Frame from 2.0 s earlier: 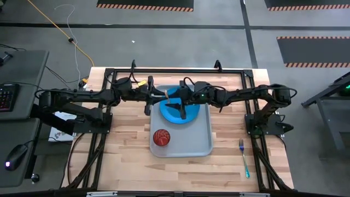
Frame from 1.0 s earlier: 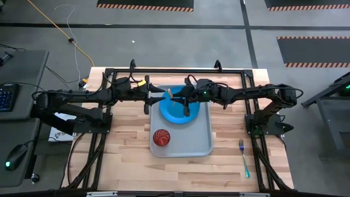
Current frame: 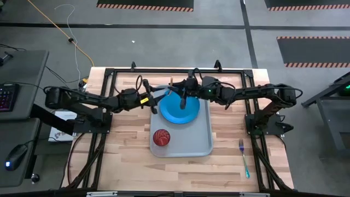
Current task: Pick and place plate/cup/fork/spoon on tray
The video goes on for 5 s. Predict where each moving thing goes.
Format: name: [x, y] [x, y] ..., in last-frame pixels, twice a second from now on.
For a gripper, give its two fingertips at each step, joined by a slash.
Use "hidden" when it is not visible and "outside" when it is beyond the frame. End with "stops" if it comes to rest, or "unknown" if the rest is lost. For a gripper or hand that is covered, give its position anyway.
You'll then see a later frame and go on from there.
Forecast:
spoon with orange handle: [171, 88] [170, 89] [170, 89] [168, 89] [162, 76] [159, 77] [164, 85] [165, 87] stops
robot's left gripper: [164, 89]/[166, 95] [168, 91]/[170, 96] [168, 89]/[170, 94] [168, 91]/[168, 91] [155, 80]/[155, 80] [144, 78]/[144, 78] [147, 82]/[147, 82] [149, 83]/[149, 83] stops
robot's right gripper: [169, 86]/[169, 85] [168, 87]/[169, 86] [168, 87]/[169, 86] [168, 89]/[169, 87] [175, 90]/[178, 85] [177, 90]/[181, 83] [176, 90]/[179, 84] [177, 92]/[180, 86] stops

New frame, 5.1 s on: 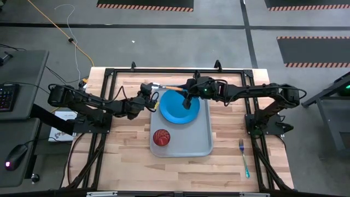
spoon with orange handle: [167, 87] [167, 88] [167, 88] [172, 84] [186, 98] [186, 121] [185, 128] stops
robot's left gripper: [152, 84]/[152, 84] [152, 84]/[152, 84] [153, 84]/[152, 84] [153, 83]/[154, 83] [151, 81]/[153, 84] [155, 95]/[157, 103] [156, 99]/[157, 107] stops
robot's right gripper: [176, 90]/[178, 87] [176, 90]/[177, 87] [176, 90]/[177, 88] [180, 87]/[181, 85] [194, 101]/[194, 99] [197, 123]/[197, 121] [192, 129]/[192, 127] [192, 127]/[192, 124] [192, 126]/[193, 123] [190, 119]/[190, 116] [190, 110]/[190, 107]

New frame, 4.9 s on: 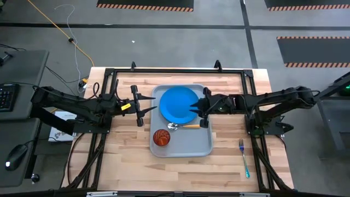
robot's right gripper: [190, 110]/[190, 107] [190, 110]/[190, 107] [190, 110]/[190, 107] [202, 114]/[202, 111] [223, 122]/[225, 120] [236, 133]/[240, 129] [226, 138]/[231, 132] [223, 139]/[228, 134] [222, 141]/[227, 136] [230, 151]/[236, 148] [238, 154]/[246, 152]

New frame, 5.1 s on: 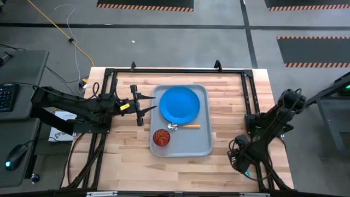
iridescent fork: [244, 158] [244, 158] [243, 158] [242, 159] [232, 154] [219, 147] [201, 131] [191, 133] [186, 136] stops
robot's right gripper: [238, 154]/[246, 152] [239, 155]/[246, 153] [238, 157]/[242, 155] [238, 157]/[239, 156] [238, 157]/[238, 157] [217, 147]/[217, 147] [198, 130]/[198, 130] [190, 133]/[190, 133] [184, 137]/[184, 137] [184, 135]/[184, 134] [182, 135]/[182, 135]

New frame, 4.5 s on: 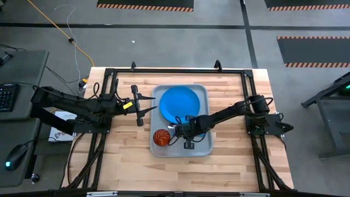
robot's left gripper: [156, 99]/[157, 106] [156, 99]/[157, 106] [156, 99]/[157, 106] [156, 99]/[157, 107] [156, 99]/[157, 107] [156, 99]/[157, 106] [156, 99]/[157, 107] [156, 99]/[157, 107] [156, 99]/[157, 106] [154, 97]/[156, 104] [139, 94]/[141, 101]
robot's right gripper: [184, 135]/[184, 134] [182, 135]/[182, 135] [182, 138]/[182, 133] [187, 136]/[187, 130] [191, 129]/[192, 122] [190, 98]/[192, 92] [187, 90]/[190, 85] stops

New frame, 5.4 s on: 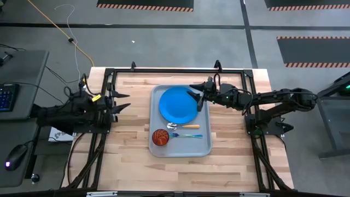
robot's left gripper: [130, 96]/[131, 103] [137, 100]/[137, 106] [139, 104]/[139, 106] [140, 107]/[140, 107] stops
robot's right gripper: [187, 91]/[189, 86] [187, 91]/[189, 86] [187, 91]/[189, 86] [191, 92]/[193, 87] [196, 89]/[197, 88] [217, 99]/[217, 99] [221, 106]/[221, 106] [218, 108]/[218, 108] stops

